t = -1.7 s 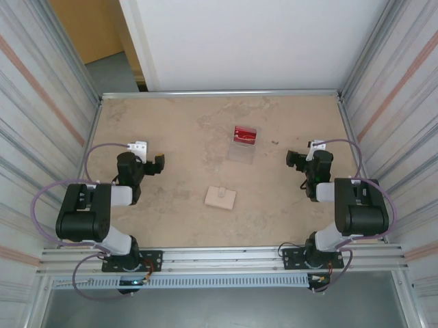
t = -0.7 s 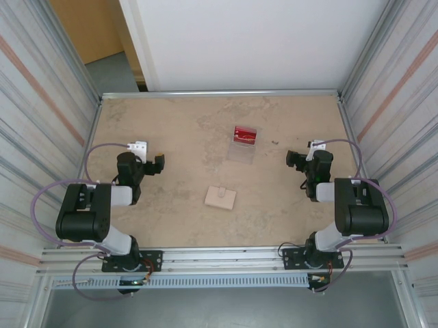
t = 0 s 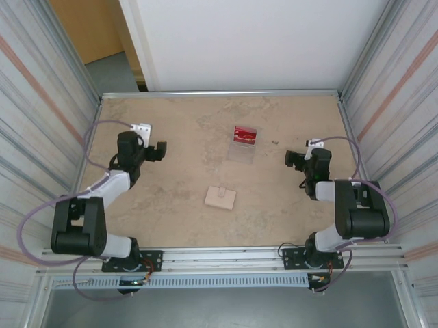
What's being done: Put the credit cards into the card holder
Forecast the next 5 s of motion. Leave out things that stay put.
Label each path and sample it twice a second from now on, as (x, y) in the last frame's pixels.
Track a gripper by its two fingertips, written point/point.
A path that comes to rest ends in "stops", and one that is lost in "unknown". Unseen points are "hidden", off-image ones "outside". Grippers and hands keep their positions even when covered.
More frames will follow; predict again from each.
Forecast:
clear plastic card stand: (243, 145) (243, 145) (243, 145) (243, 145) (243, 145) (248, 150) (259, 160) (263, 166) stops
red credit card: (245, 135) (245, 135) (245, 135) (245, 135) (245, 135) (251, 140) (263, 150) (268, 156) stops
robot's left gripper: (139, 138)/(162, 143) (147, 140)/(169, 149) (143, 153)/(164, 159) (144, 152)/(165, 158) (144, 151)/(165, 157) (144, 152)/(165, 158) (144, 152)/(165, 158) (142, 152)/(163, 158) (142, 153)/(163, 159) (138, 153)/(159, 158) (137, 153)/(158, 157)
robot's right gripper: (291, 151)/(314, 153) (298, 119)/(321, 125) (261, 129)/(283, 135) (253, 141)/(261, 143) (254, 142)/(257, 143) (259, 145)/(259, 145) (277, 164)/(277, 164) (271, 162)/(277, 165) (246, 163)/(265, 165) (215, 200)/(231, 183) (211, 203)/(223, 184)

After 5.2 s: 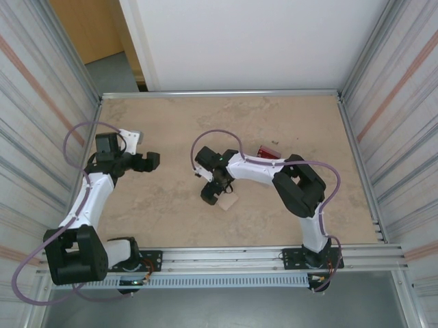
beige card holder wallet: (223, 195) (225, 191) (225, 191) (225, 191) (225, 191) (224, 191) (223, 191) (219, 179) (207, 163) stops
robot's left gripper: (136, 152)/(158, 157) (142, 153)/(162, 158) (191, 174)/(205, 178) (209, 186)/(218, 187) (213, 186)/(220, 186) (213, 189)/(222, 188) (218, 190)/(220, 189) (216, 174)/(216, 174) (201, 162)/(201, 162) stops
robot's right gripper: (211, 197)/(223, 179) (222, 172)/(241, 167) (239, 183)/(257, 186) (253, 187)/(266, 192) (239, 191)/(246, 194) (230, 192)/(235, 195) (229, 193)/(233, 194) (227, 173)/(232, 175) (213, 162)/(218, 164) (208, 162)/(214, 164) (205, 163)/(210, 165)

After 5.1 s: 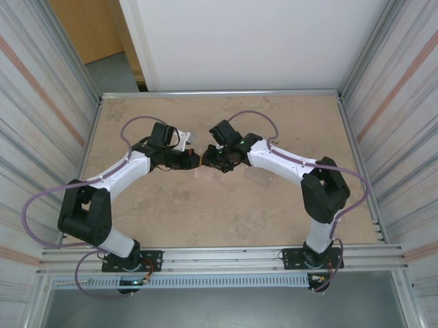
beige card holder wallet: (205, 164) (205, 165) (206, 165) (208, 166) (215, 174) (223, 189) stops
robot's left gripper: (202, 164)/(202, 164) (202, 164)/(202, 164) (202, 165)/(202, 165) (203, 165)/(204, 165) (211, 172)/(211, 172) (220, 186)/(220, 187) (206, 183)/(219, 184) (179, 156)/(195, 159) (175, 154)/(192, 159) (175, 155)/(193, 163) (191, 155)/(200, 173)
robot's right gripper: (205, 163)/(210, 165) (206, 165)/(210, 166) (210, 166)/(210, 166) (222, 171)/(222, 171) (237, 171)/(245, 173) (239, 175)/(247, 177) (231, 183)/(236, 185) (220, 182)/(223, 183) (223, 185)/(223, 185) (232, 191)/(232, 191) (239, 196)/(239, 196)

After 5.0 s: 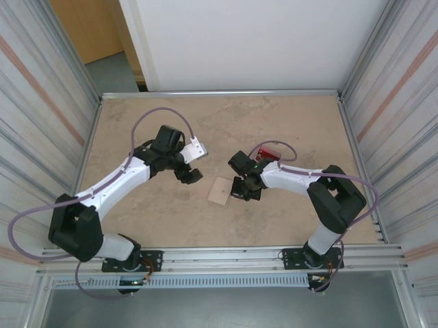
beige card holder wallet: (220, 191) (220, 191) (221, 191) (221, 188) (221, 184) (218, 179) (217, 178) (218, 179) (220, 180) stops
robot's left gripper: (191, 155)/(200, 173) (209, 196)/(203, 211) (218, 194)/(213, 208) (220, 187)/(216, 198) (215, 177)/(214, 186) (209, 162)/(210, 175) (200, 155)/(205, 171) (200, 167)/(204, 181) (195, 177)/(200, 192) (168, 156)/(183, 169) (175, 163)/(189, 175)
robot's right gripper: (239, 196)/(239, 196) (238, 197)/(238, 197) (238, 197)/(238, 197) (237, 197)/(237, 197) (237, 197)/(237, 197) (237, 196)/(237, 197) (236, 196)/(236, 196) (237, 193)/(237, 193) (232, 176)/(232, 176) (216, 170)/(216, 170) (209, 177)/(209, 177)

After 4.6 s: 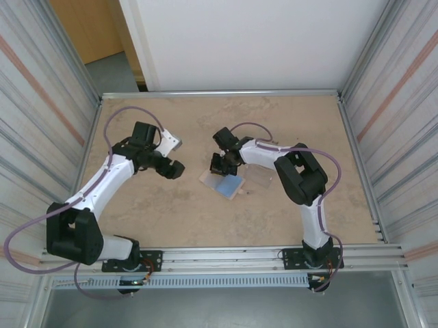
clear plastic card stand: (264, 167) (264, 167) (264, 167) (264, 167) (268, 173) (273, 178) (274, 177) (276, 174) stops
red credit card: hidden hidden hidden (268, 156) (275, 164) (281, 171) (282, 170) (285, 168) stops
robot's left gripper: (167, 158)/(182, 169) (175, 162)/(191, 176) (201, 154)/(212, 175) (202, 153)/(213, 174) (206, 154)/(216, 176) (237, 162)/(241, 187) (264, 170)/(262, 193) (264, 153)/(262, 176) (255, 149)/(258, 168) (270, 162)/(270, 162) (271, 174)/(271, 174)
robot's right gripper: (214, 173)/(214, 173) (212, 174)/(213, 175) (238, 134)/(254, 136) (252, 146)/(270, 144) (273, 154)/(291, 155) (285, 149)/(304, 154) (283, 166)/(301, 172) (284, 162)/(301, 169) (286, 162)/(303, 168) stops

